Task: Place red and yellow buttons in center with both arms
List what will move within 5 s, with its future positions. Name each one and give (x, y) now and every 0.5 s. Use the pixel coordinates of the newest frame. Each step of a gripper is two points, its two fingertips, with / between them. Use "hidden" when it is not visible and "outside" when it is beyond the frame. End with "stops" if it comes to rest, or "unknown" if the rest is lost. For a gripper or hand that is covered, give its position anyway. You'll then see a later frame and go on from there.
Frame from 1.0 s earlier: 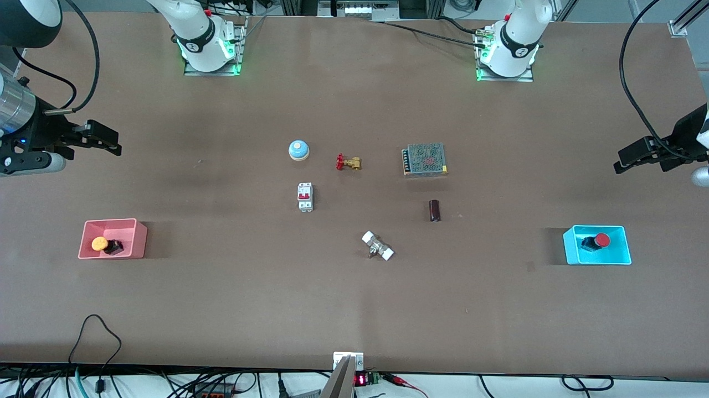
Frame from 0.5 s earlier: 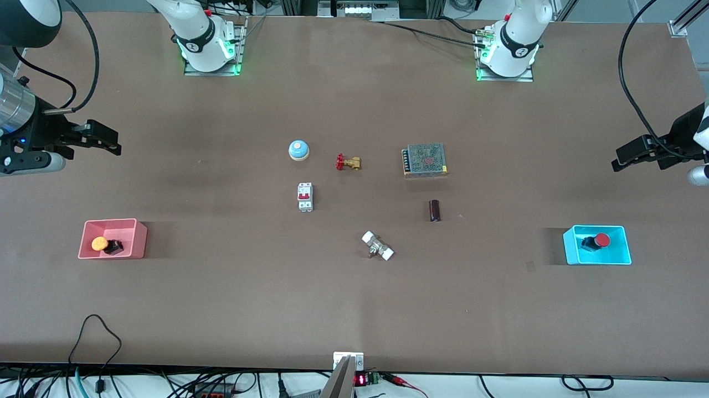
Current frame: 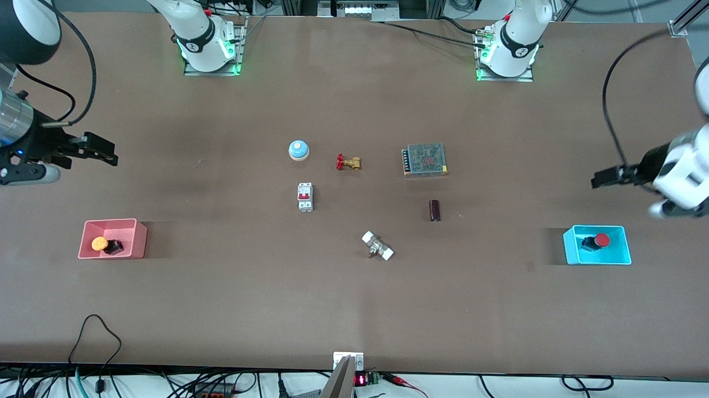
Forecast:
red push button: (596, 241) (596, 241) (596, 241) (596, 241) (596, 241) (596, 241) (596, 241) (596, 241) (608, 242) (597, 225) (539, 209)
robot's left gripper: (594, 183)/(632, 181) (598, 229)/(632, 224) (586, 236)/(617, 234) (589, 241)/(620, 241) (584, 240)/(614, 239) (581, 239)/(607, 239) (584, 239)/(600, 239) (585, 239)/(599, 239) (597, 240)/(611, 240) (592, 218)/(608, 219) (526, 204)/(540, 204)
robot's right gripper: (71, 165)/(114, 162) (78, 193)/(117, 188) (72, 224)/(111, 216) (70, 241)/(107, 232) (71, 250)/(106, 239) (78, 253)/(112, 242) (79, 251)/(112, 241) (86, 250)/(119, 240) (91, 250)/(118, 242) (97, 249)/(114, 244) (99, 249)/(113, 244)

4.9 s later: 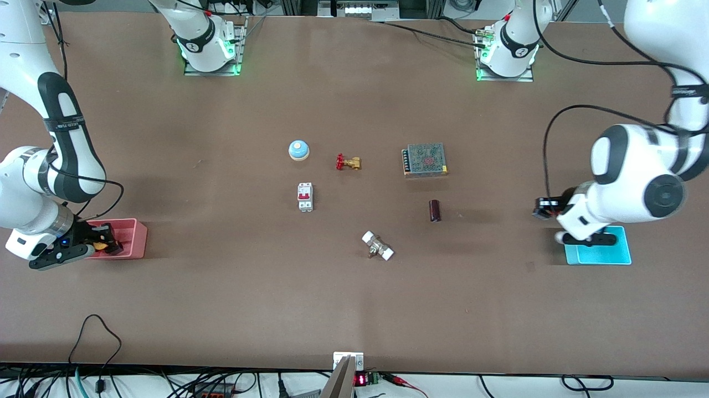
yellow push button: (106, 245) (101, 241) (109, 211) (201, 206) (241, 200) (251, 199) stops
red push button: (547, 210) (518, 206) (507, 203) stops
robot's left gripper: (538, 206)/(553, 206) (507, 202)/(519, 200) (499, 199)/(511, 196) (495, 200)/(508, 196) (517, 223)/(544, 213) (573, 231)/(605, 224) (606, 206)/(645, 201) (605, 195)/(645, 191) (604, 194)/(645, 190) (610, 181)/(652, 177) (611, 180)/(653, 176)
robot's right gripper: (99, 249)/(113, 244) (94, 246)/(108, 241) (97, 213)/(112, 209) (193, 211)/(208, 210) (235, 202)/(248, 202) (240, 200)/(253, 200) (243, 202)/(256, 201) (243, 202)/(256, 202) (242, 202)/(258, 202) (217, 205)/(249, 206) (125, 177)/(166, 178)

